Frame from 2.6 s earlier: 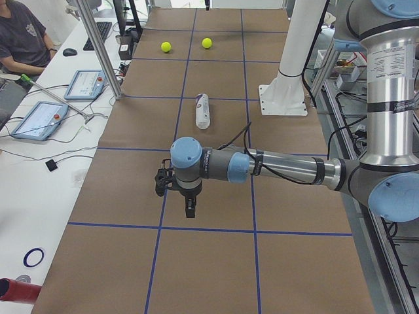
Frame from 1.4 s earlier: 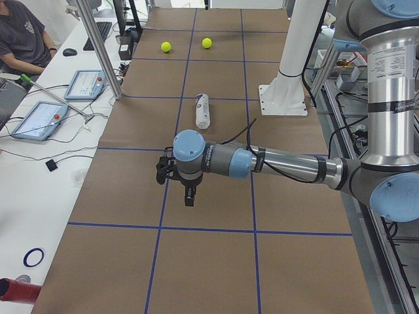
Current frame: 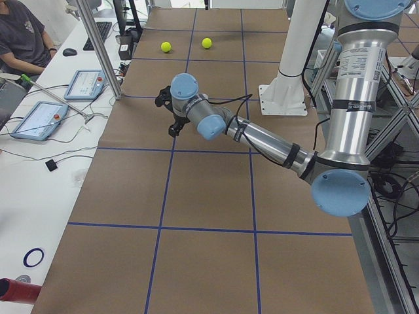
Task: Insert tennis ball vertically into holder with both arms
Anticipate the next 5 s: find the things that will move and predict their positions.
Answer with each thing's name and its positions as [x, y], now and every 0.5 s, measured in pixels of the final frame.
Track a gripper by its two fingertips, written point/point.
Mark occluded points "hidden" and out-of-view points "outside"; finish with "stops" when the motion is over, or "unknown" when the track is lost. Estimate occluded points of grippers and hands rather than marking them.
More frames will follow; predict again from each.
robot's left gripper: [177, 134]/[190, 119] [183, 104]/[198, 93] [187, 92]/[202, 85] [184, 91]/[199, 87] [187, 94]/[201, 92] [189, 94]/[204, 92] [189, 94]/[204, 91] [195, 92]/[209, 89] [195, 91]/[210, 90] [196, 95]/[210, 95] [196, 97]/[210, 97]

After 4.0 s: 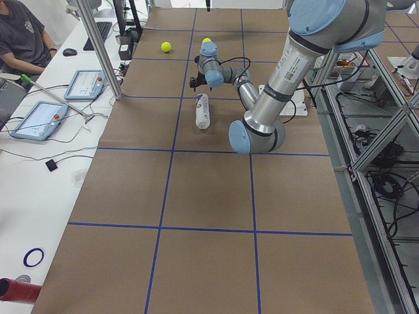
clear tennis ball can: [203, 111] [203, 111] [203, 111] [203, 111] [203, 111] [203, 111] [203, 111] [202, 111] [201, 99] [201, 85] [201, 79]
robot's left gripper: [195, 91]/[210, 90] [196, 95]/[211, 95] [196, 97]/[210, 97] [196, 99]/[210, 99] [196, 98]/[210, 99] [196, 98]/[210, 99] [196, 99]/[210, 100] [196, 99]/[208, 100] [195, 85]/[207, 86] [193, 66]/[205, 67] [193, 58]/[205, 55]

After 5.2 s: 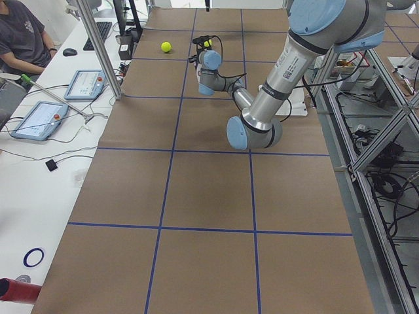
clear tennis ball can: [202, 76] [202, 76] [203, 77] [206, 78] [209, 79] [212, 80] [212, 81] stops
robot's left gripper: [193, 57]/[205, 54] [192, 56]/[205, 52] [194, 60]/[206, 57] [196, 65]/[209, 62] [204, 66]/[216, 63] [205, 66]/[217, 64] stops
robot's right gripper: [209, 13]/[209, 8] [208, 12]/[208, 7] [206, 11]/[206, 7] [205, 11]/[203, 7] [204, 11]/[201, 7] stops

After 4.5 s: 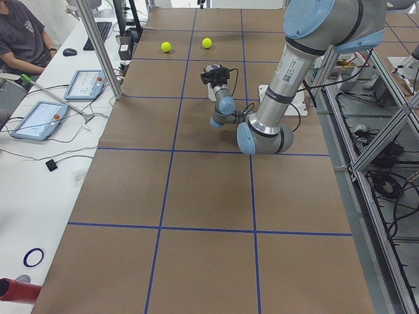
yellow tennis ball: [207, 43] [207, 43] [207, 43] [207, 43] [207, 43] [207, 43] [205, 41] [200, 38] [199, 39] [201, 43] [205, 49]
robot's right gripper: [202, 10]/[199, 6] [202, 10]/[199, 7] [205, 23]/[203, 20] [208, 38]/[206, 33] [207, 44]/[205, 39] [208, 46]/[206, 42] [207, 45]/[205, 42] [199, 39]/[198, 35] [198, 41]/[198, 37] [200, 46]/[201, 43] [203, 50]/[204, 47]

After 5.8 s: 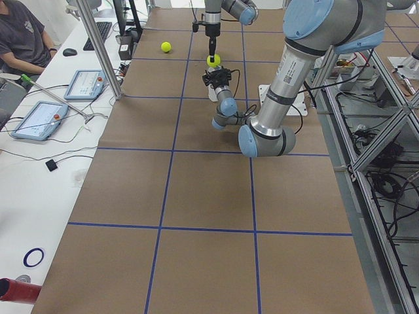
yellow tennis ball: [213, 61] [214, 62] [215, 64] [214, 74] [214, 85] [214, 96] stops
yellow tennis ball: [166, 47] [166, 47] [166, 47] [166, 47] [166, 47] [166, 47] [166, 47] [166, 47] [166, 47] [173, 48] [182, 48]
robot's right gripper: [213, 63]/[213, 59] [214, 64]/[214, 60] [214, 65]/[214, 60] [214, 64]/[214, 59] [202, 54]/[204, 48] [183, 42]/[184, 35] [168, 44]/[170, 36] [166, 49]/[168, 41] [167, 51]/[169, 44] [167, 51]/[168, 45] [172, 48]/[174, 44]

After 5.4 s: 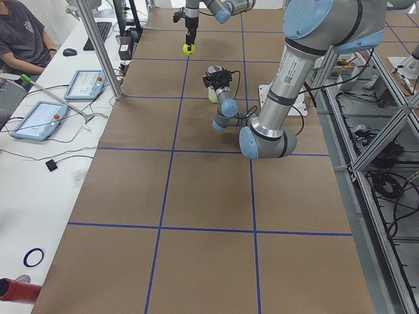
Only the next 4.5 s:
yellow tennis ball: [189, 49] [199, 54] [210, 58] hidden hidden hidden hidden hidden hidden hidden
robot's left gripper: [207, 72]/[222, 69] [207, 72]/[222, 69] [207, 72]/[222, 69] [207, 73]/[222, 69] [207, 73]/[222, 69] [207, 73]/[222, 70] [207, 74]/[222, 70] [208, 75]/[223, 71] [206, 78]/[221, 74] [190, 87]/[205, 81]
robot's right gripper: [190, 51]/[192, 47] [211, 57]/[214, 55] [218, 60]/[221, 58] [216, 63]/[218, 60] [216, 65]/[218, 62] [215, 64]/[218, 60] [215, 64]/[219, 59] [208, 56]/[212, 52] [200, 49]/[203, 45] [193, 43]/[195, 37]

